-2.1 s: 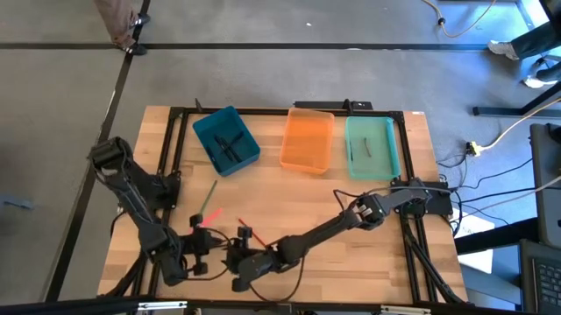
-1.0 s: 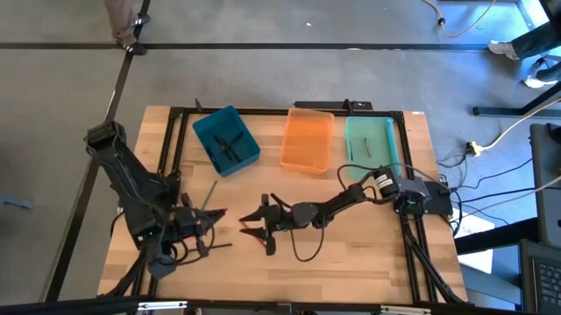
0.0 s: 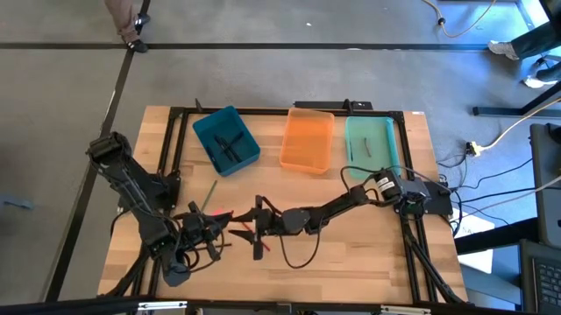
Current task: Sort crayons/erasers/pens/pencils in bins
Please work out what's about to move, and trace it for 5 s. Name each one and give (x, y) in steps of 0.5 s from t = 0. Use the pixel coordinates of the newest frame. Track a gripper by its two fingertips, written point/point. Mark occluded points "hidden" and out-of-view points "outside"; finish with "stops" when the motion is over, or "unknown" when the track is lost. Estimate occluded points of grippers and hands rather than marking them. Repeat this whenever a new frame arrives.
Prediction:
red crayon: (231, 213) (232, 213) (240, 211) (252, 208) (265, 204) hidden hidden hidden hidden hidden hidden
robot's left gripper: (231, 215)/(231, 216) (234, 213)/(234, 214) (233, 212)/(234, 215) (227, 212)/(230, 218) (223, 214)/(226, 222) (233, 207)/(236, 214) (247, 192)/(251, 199) (254, 175)/(257, 182) (259, 160)/(261, 167) (257, 155)/(260, 162) (252, 158)/(255, 165)
robot's right gripper: (228, 231)/(229, 221) (227, 226)/(228, 217) (227, 222)/(227, 220) (231, 220)/(231, 218) (251, 210)/(251, 208) (303, 174)/(304, 172) (359, 148)/(361, 147) (363, 150)/(365, 149) (360, 145)/(367, 143) (338, 127)/(344, 123) (288, 153)/(291, 146)

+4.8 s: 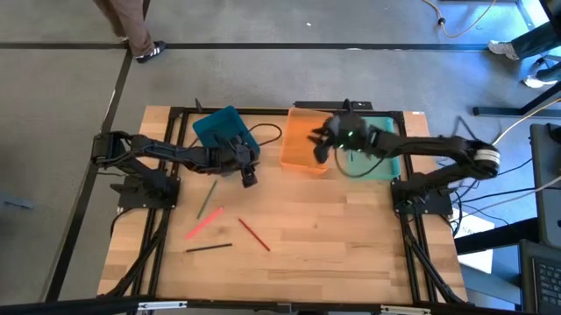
red pencil: (254, 234) (254, 234) (254, 234) (254, 234) (254, 234) hidden hidden (280, 220) (280, 220) hidden hidden
robot's left gripper: (256, 156)/(258, 162) (240, 163)/(243, 169) (234, 169)/(238, 176) (239, 183)/(242, 190) (236, 178)/(240, 185) (234, 176)/(238, 183) (232, 175)/(236, 182) stops
robot's right gripper: (307, 137)/(311, 131) (261, 180)/(262, 172) (238, 210)/(239, 202) (243, 226)/(245, 218) (243, 231)/(246, 223) (250, 228)/(251, 227) (260, 221)/(260, 220) (276, 194)/(276, 193) (274, 218)/(275, 213) (276, 225)/(277, 220) (277, 223)/(277, 223)

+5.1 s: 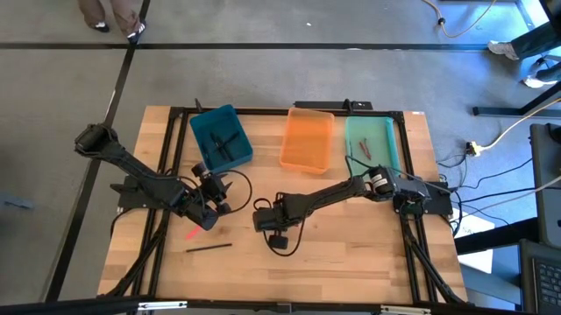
robot's right gripper: (277, 223)/(277, 223) (279, 225)/(279, 224) (285, 226)/(286, 224) (279, 219)/(278, 215) (264, 216)/(263, 212) (266, 217)/(265, 213) (266, 216)/(266, 215) (270, 215)/(270, 214) (271, 200)/(271, 200) (294, 197)/(293, 193) (301, 201)/(300, 196)

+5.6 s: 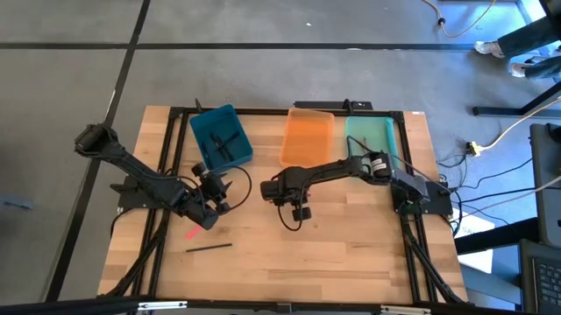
red pencil: (289, 199) (291, 207) (293, 216) (295, 225) (291, 225) (292, 224) (292, 223) (291, 223) (291, 221) (286, 214) (276, 211)
robot's right gripper: (300, 200)/(300, 198) (294, 197)/(294, 197) (280, 200)/(280, 199) (282, 214)/(282, 210) (274, 229)/(274, 225) (288, 227)/(288, 222) (287, 225)/(287, 222) (286, 224)/(286, 222) (285, 224)/(285, 222) (285, 205)/(285, 205) (285, 188)/(285, 186)

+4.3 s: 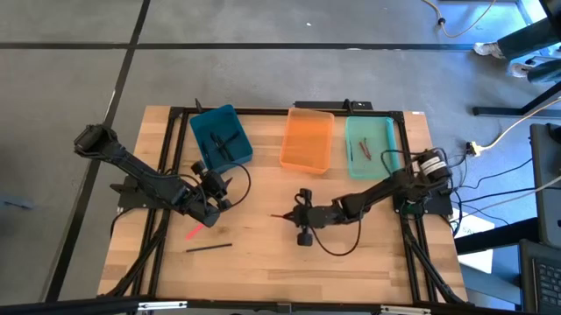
red pencil: (292, 218) (277, 208) (273, 214) stops
robot's right gripper: (284, 218)/(284, 217) (289, 178)/(289, 178) (277, 211)/(278, 204) (275, 216)/(276, 210) (276, 215)/(276, 214) (272, 215)/(272, 214) (278, 211)/(279, 208) (281, 218)/(281, 210) stops

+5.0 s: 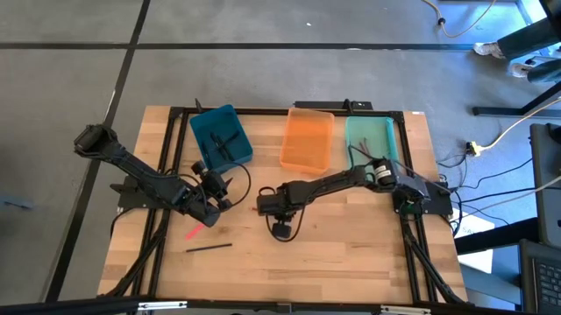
red pencil: (273, 213) hidden hidden (308, 142) (308, 144) stops
pink pen: (204, 222) (204, 222) (204, 222) (204, 222) (204, 222) (204, 222) (204, 222) (203, 221) (202, 218) (212, 219) (229, 223)
robot's left gripper: (228, 171)/(232, 177) (227, 171)/(232, 178) (227, 172)/(232, 178) (227, 172)/(231, 178) (227, 172)/(231, 178) (227, 172)/(231, 179) (214, 169)/(219, 176) stops
robot's right gripper: (282, 216)/(282, 215) (283, 203)/(283, 202) (298, 154)/(299, 153) (315, 146)/(316, 145) (309, 151)/(314, 147) (261, 166)/(264, 159) (223, 197)/(224, 189) (210, 219)/(208, 212) (219, 214)/(218, 208) (222, 214)/(222, 213) (235, 221)/(235, 220)

